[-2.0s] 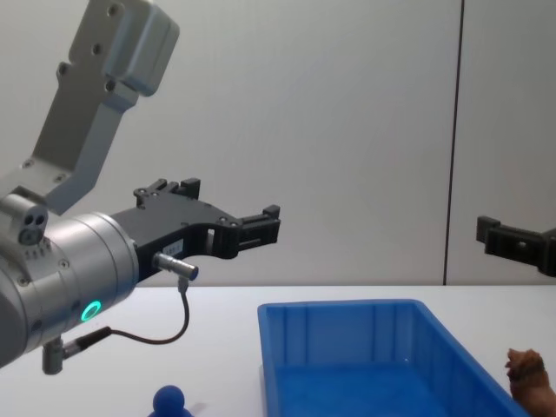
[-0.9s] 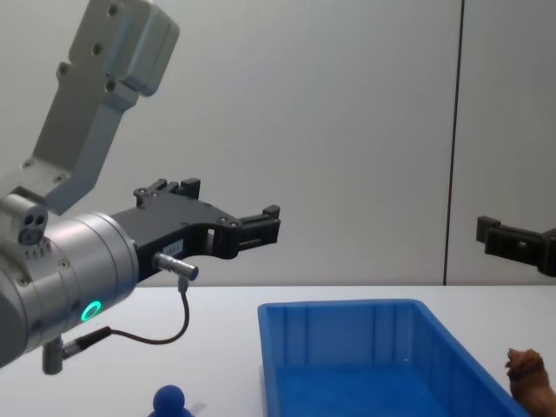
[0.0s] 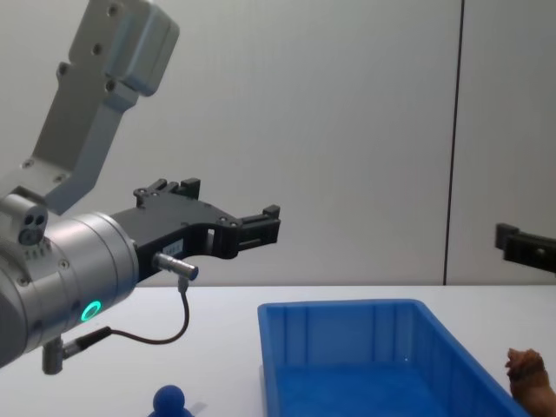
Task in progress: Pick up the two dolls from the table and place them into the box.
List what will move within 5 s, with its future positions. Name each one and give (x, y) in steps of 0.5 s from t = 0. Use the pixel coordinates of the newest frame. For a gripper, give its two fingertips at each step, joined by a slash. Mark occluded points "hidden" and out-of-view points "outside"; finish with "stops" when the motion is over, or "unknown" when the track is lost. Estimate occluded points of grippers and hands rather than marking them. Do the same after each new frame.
pink pig figurine: hidden hidden hidden hidden hidden hidden hidden (536, 283) (448, 297) (361, 411) (344, 414)
robot's right gripper: (500, 238)/outside (543, 275)/outside outside outside outside outside outside (540, 292)/outside (433, 271)/(459, 267) (343, 296)/(394, 288) (366, 297)/(435, 287)

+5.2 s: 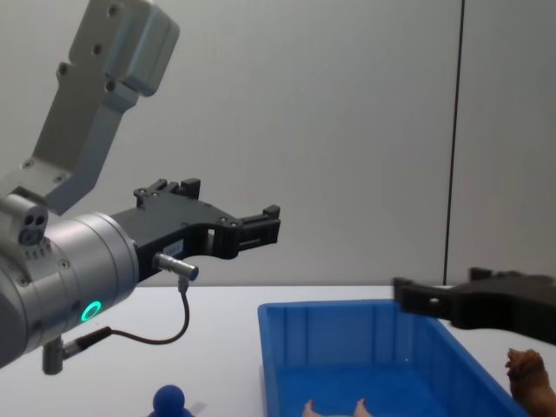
brown lion figurine: (535, 391) (535, 391) (535, 391) (535, 391) (535, 389) (536, 379) (512, 297) (434, 258) (369, 359) (357, 386) (357, 387)
robot's right gripper: (394, 291)/(466, 280) (474, 309)/(552, 297) (509, 357)/outside (517, 407)/outside outside outside (516, 330)/(539, 325) (430, 278)/(450, 273) (370, 286)/(416, 273) (402, 274)/(471, 257) (459, 276)/(534, 261)

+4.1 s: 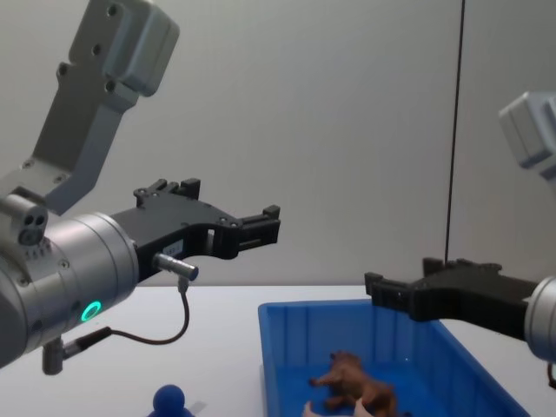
blue rubber duck: (170, 412) (170, 412) (170, 412) (170, 412) (170, 412) (170, 412) (170, 412) (182, 384) (196, 349) (210, 314) (265, 254)
robot's left gripper: (195, 190)/(269, 217) (195, 190)/(269, 217) (195, 191)/(269, 218) (181, 209)/(256, 231) (159, 267)/(233, 283) (143, 326)/(215, 340) (136, 361)/(208, 375) (146, 392)/(194, 402) (164, 382)/(184, 387) (198, 305)/(212, 308) (259, 234)/(268, 236)
robot's right gripper: (370, 284)/(421, 270) (417, 273)/(488, 256) (466, 276)/(542, 262) (481, 277)/outside (486, 278)/outside stops

